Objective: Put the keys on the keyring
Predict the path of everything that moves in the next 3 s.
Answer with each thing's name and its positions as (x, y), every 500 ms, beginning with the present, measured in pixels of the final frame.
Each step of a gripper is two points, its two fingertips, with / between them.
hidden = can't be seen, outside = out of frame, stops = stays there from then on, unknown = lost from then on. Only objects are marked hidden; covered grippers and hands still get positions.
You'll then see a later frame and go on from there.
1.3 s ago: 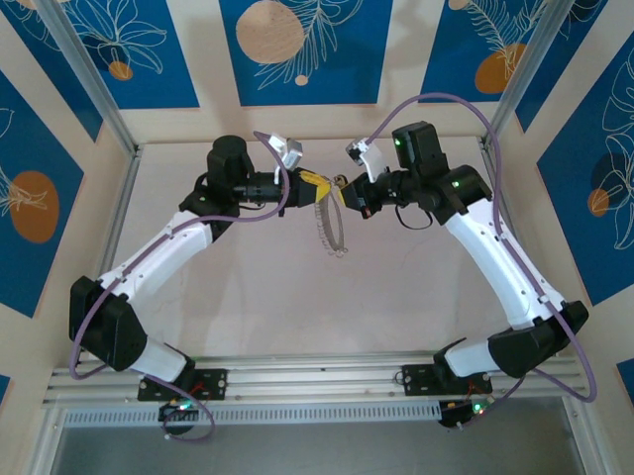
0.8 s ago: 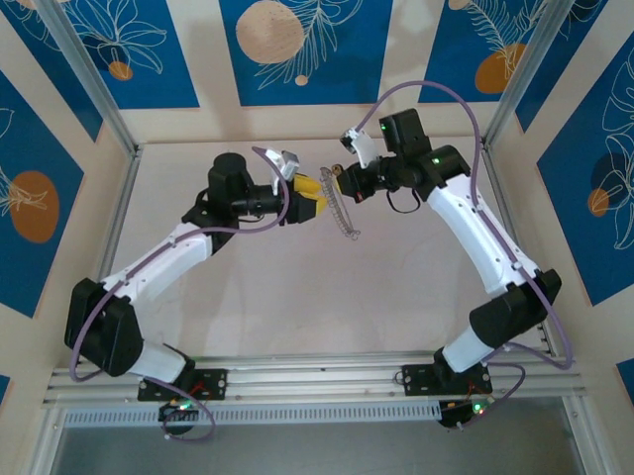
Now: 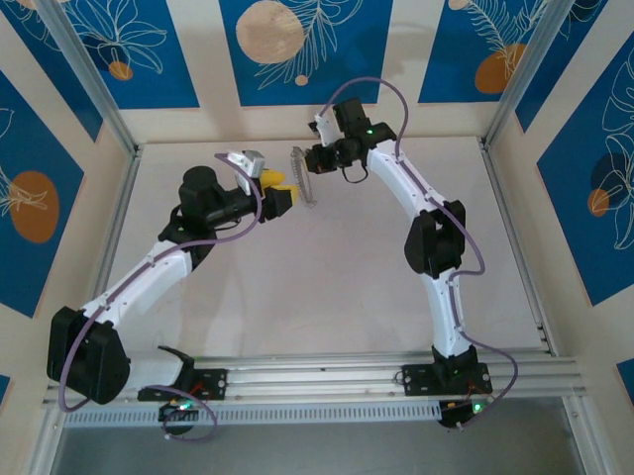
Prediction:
flat metal ring with small keyrings: (302, 177) (313, 216) (320, 240) stops
black-headed key: (306, 156) (339, 206) (350, 238) (358, 242) stops
robot's left gripper: (284, 176)/(296, 187) (283, 185)/(296, 195) (281, 194)/(293, 203) (272, 194)/(294, 209) (204, 200)/(241, 205) (183, 234)/(219, 235) (193, 230)/(226, 233)
robot's right gripper: (307, 165)/(308, 165) (338, 211)/(338, 212) (349, 245)/(350, 245) (372, 236)/(397, 241) (424, 201)/(456, 216) (430, 219)/(462, 232) (402, 223)/(434, 224)

